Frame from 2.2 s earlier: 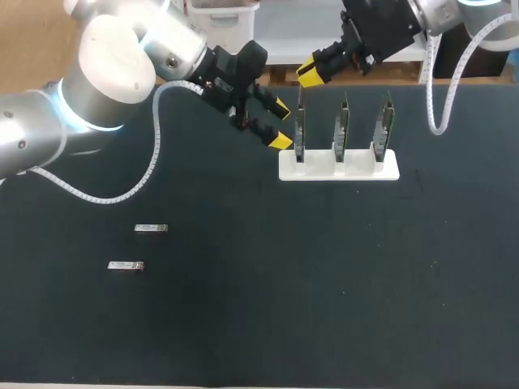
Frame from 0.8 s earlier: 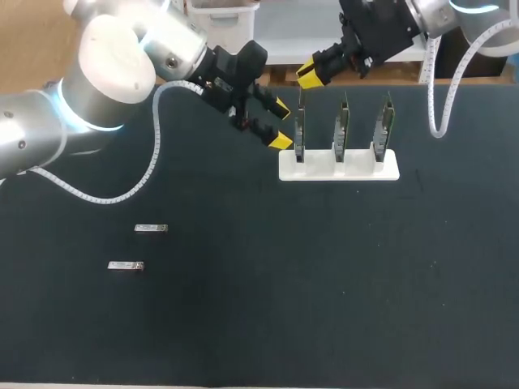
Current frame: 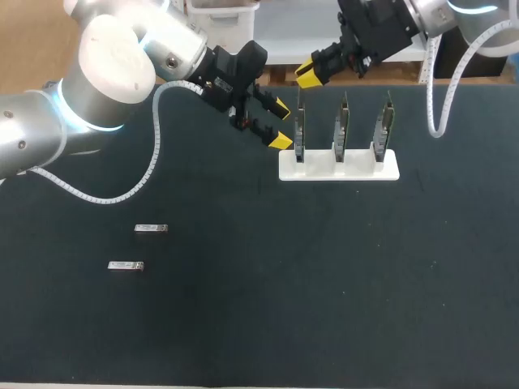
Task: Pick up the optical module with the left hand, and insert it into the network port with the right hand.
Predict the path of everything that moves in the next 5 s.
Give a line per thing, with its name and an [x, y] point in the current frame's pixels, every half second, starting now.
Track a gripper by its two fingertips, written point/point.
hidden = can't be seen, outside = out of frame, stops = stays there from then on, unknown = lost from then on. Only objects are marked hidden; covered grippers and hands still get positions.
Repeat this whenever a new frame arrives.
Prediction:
small silver optical module: [301, 87] [301, 89] [302, 88] [301, 88] [302, 91] [302, 94] [301, 96] [301, 111] stops
robot's right gripper: [300, 81]/[299, 77] [300, 83]/[299, 79] [300, 81]/[300, 76] [300, 82]/[299, 78] [300, 85]/[300, 80] [300, 88]/[299, 83] [300, 91]/[299, 84] [303, 95]/[300, 72] [301, 85]/[301, 83] [300, 89]/[300, 89] [298, 93]/[298, 92]

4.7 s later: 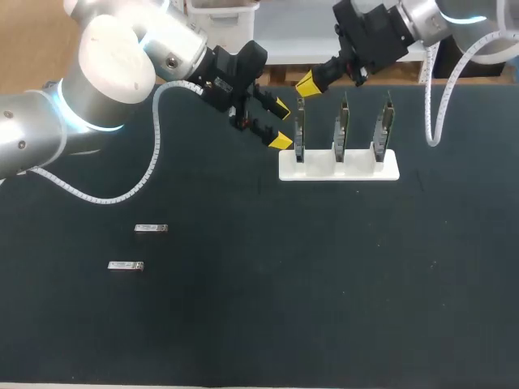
robot's right gripper: [300, 90]/[300, 90] [297, 95]/[297, 94] [298, 96]/[298, 96] [298, 98]/[298, 97] [299, 98]/[299, 98] [299, 96]/[299, 95] [316, 69]/[316, 69] [351, 74]/[351, 74] [372, 91]/[372, 91] [372, 95]/[372, 95] [367, 96]/[367, 96]

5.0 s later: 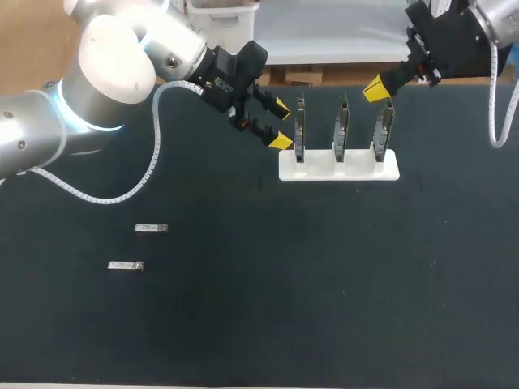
robot's left gripper: [287, 116]/[288, 144] [287, 116]/[288, 144] [286, 116]/[288, 144] [287, 116]/[288, 144] [287, 116]/[288, 144] [273, 114]/[274, 143] [221, 118]/[222, 153] [171, 143]/[173, 183] [148, 171]/[151, 212] [143, 194]/[143, 233] [140, 205]/[140, 244]
robot's right gripper: [367, 96]/[367, 96] [364, 97]/[364, 97] [365, 101]/[364, 98] [367, 110]/[361, 90] stops

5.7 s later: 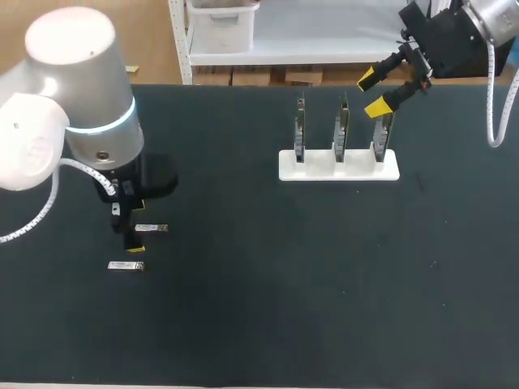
small silver optical module: [152, 229] [152, 229] [152, 229] [153, 226] [156, 223] [169, 172] [184, 109] [200, 46] [252, 23] [302, 22] [335, 34]
robot's left gripper: [139, 210]/[139, 249] [141, 211]/[141, 249] [144, 214]/[143, 251] [146, 224]/[145, 240] [147, 227]/[147, 233] [160, 188]/[161, 193] [161, 107]/[164, 110] [197, 55]/[200, 58] [251, 26]/[253, 30] [303, 29]/[304, 33] [338, 42]/[339, 46]

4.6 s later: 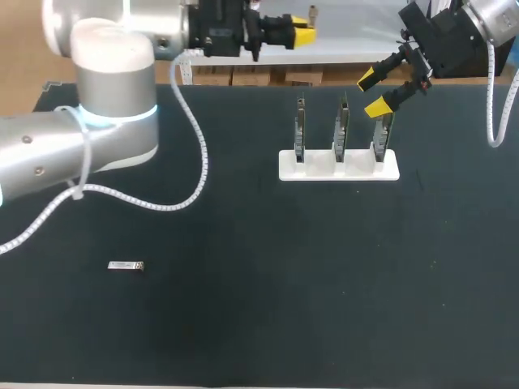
small silver optical module: [311, 23] [339, 37] [354, 54] [354, 68] [350, 74] [350, 77] [350, 79] stops
robot's left gripper: [311, 31]/[313, 35] [342, 45]/[343, 49] [359, 63]/[361, 67] [356, 75]/[357, 79] [348, 83]/[349, 87] [350, 85]/[350, 89] stops

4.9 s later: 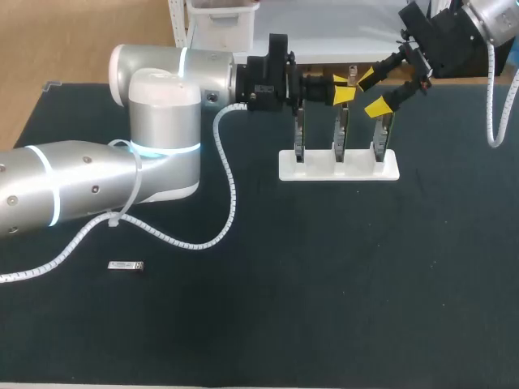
robot's right gripper: [368, 112]/[361, 88] [368, 112]/[361, 88] [368, 112]/[361, 88] [368, 112]/[361, 88] [370, 100]/[362, 75] [366, 86]/[358, 60] [359, 88]/[351, 62] [355, 85]/[347, 60] [351, 84]/[344, 59] [351, 84]/[345, 60] [349, 76]/[348, 71]

